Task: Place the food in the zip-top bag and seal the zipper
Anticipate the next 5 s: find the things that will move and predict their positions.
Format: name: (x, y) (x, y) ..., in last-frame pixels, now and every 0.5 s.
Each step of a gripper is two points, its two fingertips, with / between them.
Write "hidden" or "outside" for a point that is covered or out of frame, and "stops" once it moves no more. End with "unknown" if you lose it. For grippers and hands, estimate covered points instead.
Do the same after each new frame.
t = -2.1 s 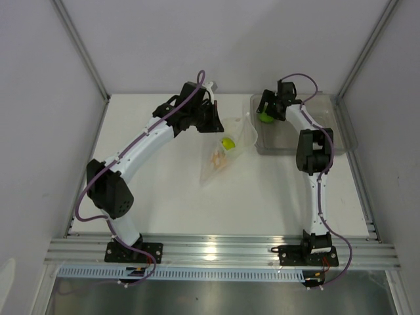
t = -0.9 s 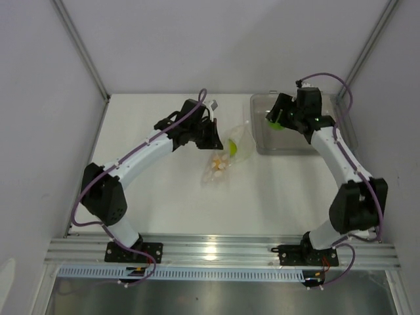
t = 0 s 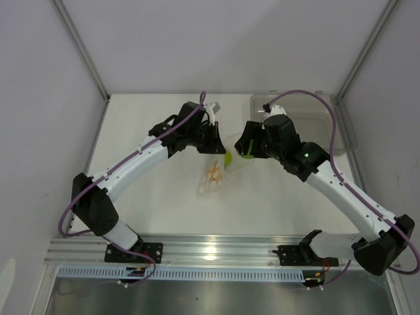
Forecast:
clear zip-top bag: (224, 161) (224, 165) (224, 167) (224, 169) (227, 174) (230, 183) (238, 178) (231, 180) stops
bumpy round green fruit: (247, 150) (245, 152) (239, 157) (230, 168) (230, 177) (235, 187) (239, 186) (234, 188) (235, 186) (235, 184) (233, 188)
yellow-green pear: (225, 157) (226, 160) (226, 160) (225, 160) (228, 164) (236, 173) (243, 173) (235, 176) (235, 174) (235, 172) (234, 176)
orange fruit: (215, 174) (215, 177) (214, 177) (209, 178) (210, 183) (217, 192) (223, 188) (216, 191) (217, 188) (216, 187) (217, 192)
robot's left gripper: (225, 152)/(225, 152) (224, 154)/(224, 154) (224, 155)/(224, 155) (224, 156)/(224, 156) (226, 159)/(226, 159) (230, 165)/(230, 165) (234, 163)/(234, 163) (231, 159)/(231, 159) (230, 159)/(230, 159) (230, 159)/(230, 159) (233, 163)/(233, 163)
robot's right gripper: (238, 144)/(255, 146) (236, 146)/(253, 148) (232, 147)/(253, 149) (234, 146)/(257, 148) (270, 135)/(291, 142) (276, 153)/(284, 155) (266, 161)/(278, 161) (264, 143)/(279, 146) (254, 151)/(271, 152) (255, 166)/(265, 166) (253, 164)/(257, 164)

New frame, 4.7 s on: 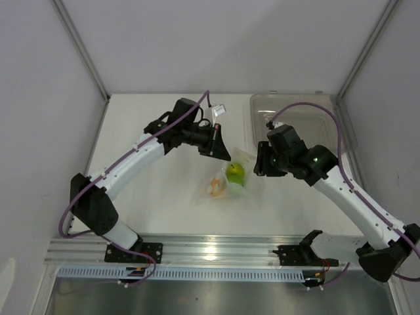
clear zip-top bag: (232, 179) (231, 182) (231, 180) (234, 178) (235, 177) (235, 177) (236, 177) (233, 179) (225, 183) (218, 185) (215, 178)
bumpy round green fruit: (235, 184) (232, 190) (233, 185) (238, 186) (239, 185) (238, 185) (236, 186) (231, 186) (223, 192) (215, 194) (209, 186)
yellow-green pear: (235, 172) (233, 177) (241, 177) (245, 175) (245, 176) (244, 176) (244, 179) (245, 187) (238, 194) (228, 198) (222, 193)
orange fruit: (216, 187) (217, 195) (223, 194) (228, 194) (228, 194) (227, 194) (225, 194) (219, 195) (211, 202) (201, 203) (194, 190)
robot's left gripper: (231, 159)/(231, 159) (232, 165)/(232, 165) (219, 167)/(229, 172) (194, 157)/(210, 170) (200, 177)/(214, 196) (209, 179)/(224, 199) (224, 179)/(224, 179) (220, 176)/(220, 176) (214, 168)/(214, 168) (211, 167)/(211, 167) (208, 161)/(208, 161)
robot's right gripper: (255, 170)/(264, 170) (253, 163)/(253, 163) (256, 158)/(256, 158) (259, 154)/(259, 154) (259, 155)/(259, 155) (257, 156)/(257, 156) (257, 155)/(258, 155) (254, 146)/(276, 152) (258, 161)/(275, 161) (252, 170)/(267, 165) (248, 172)/(262, 166)

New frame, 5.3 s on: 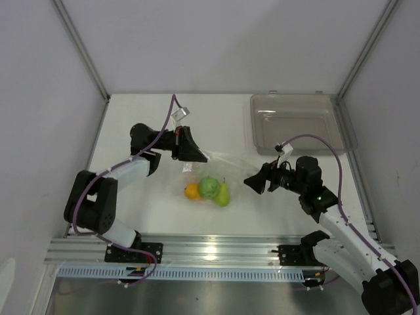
clear zip-top bag: (217, 179) (215, 173) (215, 177) (225, 171) (226, 173) (226, 175) (225, 182) (225, 187) stops
bumpy round green fruit: (209, 188) (207, 179) (212, 188) (227, 179) (227, 183) (228, 186) (228, 190) stops
yellow-green pear: (222, 195) (221, 185) (226, 193) (243, 187) (243, 192) (245, 191) (245, 193) stops
orange fruit: (193, 192) (192, 181) (197, 194) (215, 183) (219, 189) (221, 191) stops
robot's left gripper: (207, 159)/(207, 159) (205, 160)/(205, 160) (206, 160)/(206, 160) (207, 153)/(207, 154) (198, 149)/(200, 150) (193, 144)/(201, 154) (231, 149)/(234, 163) (255, 163)/(256, 175) (257, 168)/(258, 178) (261, 165)/(262, 175) (261, 168)/(261, 173)
robot's right gripper: (244, 180)/(256, 173) (238, 180)/(245, 173) (241, 176)/(246, 172) (252, 171)/(252, 171) (255, 175)/(255, 175) (254, 175)/(254, 175) (252, 179)/(252, 179) stops

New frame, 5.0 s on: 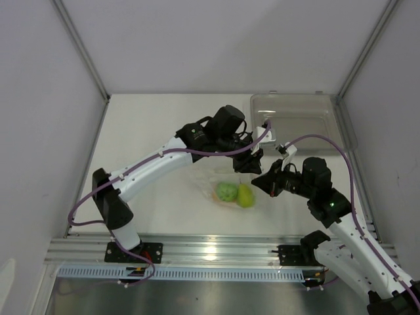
bumpy round green fruit: (226, 192) (226, 192) (226, 191) (226, 191) (226, 191) (228, 192) (231, 194) (228, 193) (220, 191) (217, 193) (217, 194)
yellow-green pear: (245, 196) (245, 196) (245, 195) (245, 193) (245, 193) (246, 192) (249, 191) (247, 192) (240, 193) (237, 197) (236, 199)
robot's left gripper: (261, 168)/(261, 173) (261, 170)/(261, 172) (261, 171)/(261, 172) (258, 170)/(258, 171) (257, 171)/(258, 172) (252, 169)/(252, 170) (247, 166)/(247, 167) (245, 170)/(245, 171) (243, 171)/(243, 172) (242, 178)/(242, 179) (242, 178)/(242, 179)
robot's right gripper: (252, 181)/(252, 181) (252, 181)/(252, 181) (253, 178)/(258, 175) (254, 175)/(258, 172) (252, 173)/(252, 173) (260, 172)/(260, 172) (257, 168)/(263, 165) (253, 167)/(257, 164) (247, 180)/(251, 175) (243, 178)/(247, 173) (240, 180)/(242, 177)

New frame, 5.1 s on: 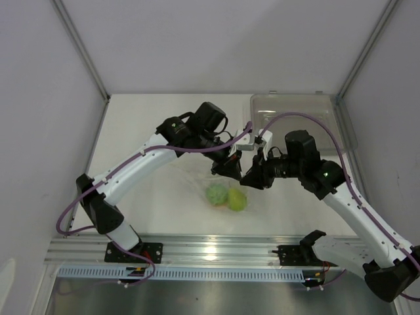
clear zip-top bag: (218, 188) (219, 190) (220, 192) (231, 194) (242, 196) (234, 196) (228, 197) stops
bumpy round green fruit: (217, 194) (216, 195) (216, 195) (228, 198) (241, 200) (233, 200) (225, 199) (222, 199) (219, 198) (220, 198) (223, 201)
yellow-green pear: (236, 199) (236, 199) (236, 200) (250, 202) (263, 205) (255, 203) (247, 204) (244, 204) (243, 203) (245, 205) (249, 204)
orange fruit: (220, 199) (220, 200) (220, 202) (234, 206) (248, 209) (241, 208) (233, 208) (231, 208) (231, 207) (234, 208) (238, 209)
robot's right gripper: (240, 182)/(242, 178) (236, 184)/(238, 181) (234, 182)/(234, 182) (247, 175)/(247, 175) (248, 177)/(248, 177) (244, 173)/(253, 164) (240, 169)/(244, 164) (243, 175)/(247, 170) (240, 177)/(241, 176) (243, 175)/(243, 175) (249, 167)/(249, 167)

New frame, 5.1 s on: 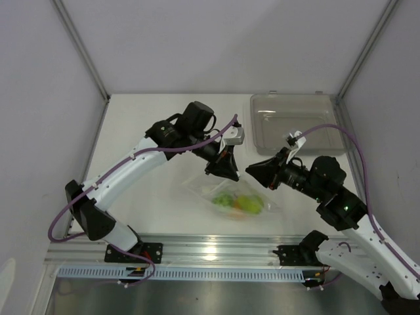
clear zip-top bag: (231, 198) (231, 198) (229, 198) (236, 197) (241, 196) (231, 196) (229, 195) (225, 195) (227, 196) (234, 192) (241, 179)
bumpy round green fruit: (224, 201) (223, 201) (219, 201) (227, 203) (234, 204) (222, 201) (220, 201) (216, 201) (216, 200) (220, 197) (226, 188)
yellow-green pear: (249, 203) (249, 205) (246, 206) (253, 204) (260, 201) (250, 201) (247, 200) (242, 200) (244, 204) (247, 200) (253, 189)
orange fruit: (238, 209) (237, 210) (234, 209) (241, 210) (248, 210) (237, 209) (235, 208) (229, 207) (230, 209) (232, 206) (238, 196)
robot's left gripper: (239, 178)/(239, 179) (239, 178)/(239, 179) (237, 178)/(237, 179) (236, 178)/(236, 179) (236, 175)/(236, 176) (234, 176)/(234, 176) (233, 174)/(233, 175) (232, 176)/(232, 177) (232, 176)/(232, 177) (234, 172)/(234, 173) (226, 168)/(226, 169)
robot's right gripper: (246, 168)/(248, 166) (242, 171)/(245, 167) (237, 177)/(239, 175) (238, 175)/(238, 175) (252, 159)/(252, 159) (246, 163)/(251, 156) (240, 166)/(246, 159) (237, 176)/(239, 173) (233, 177)/(233, 177) (246, 165)/(246, 165) (259, 155)/(259, 155)

